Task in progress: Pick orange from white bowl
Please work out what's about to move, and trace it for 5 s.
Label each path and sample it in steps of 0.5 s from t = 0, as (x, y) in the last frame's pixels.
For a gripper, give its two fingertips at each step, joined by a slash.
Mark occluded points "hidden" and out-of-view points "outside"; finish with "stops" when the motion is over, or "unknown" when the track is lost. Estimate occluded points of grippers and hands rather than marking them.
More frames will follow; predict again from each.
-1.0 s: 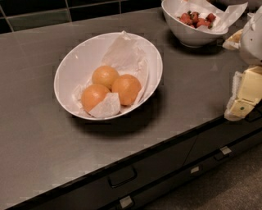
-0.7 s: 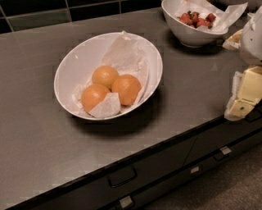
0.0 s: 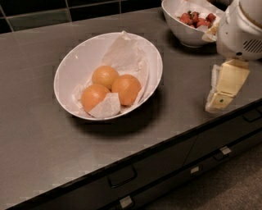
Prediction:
robot gripper: (213, 110)/(205, 38) (196, 106)/(185, 36) (179, 102)/(165, 34) (161, 99)/(144, 33) (151, 97)/(135, 39) (146, 96)/(132, 46) (141, 97)/(128, 54) (137, 98)/(125, 61) (133, 99)/(121, 66) (131, 101)/(120, 68) (130, 102)/(120, 70)

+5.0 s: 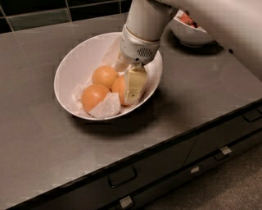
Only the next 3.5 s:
orange: (126, 89) (126, 89) (126, 89) (126, 89) (126, 89) (126, 89) (125, 86) (125, 83)
robot gripper: (130, 102)/(120, 70) (130, 103)/(120, 71) (130, 105)/(120, 73) (129, 105)/(121, 76) (128, 104)/(122, 78) (128, 104)/(122, 78) (128, 101)/(122, 75) (128, 99)/(122, 71)

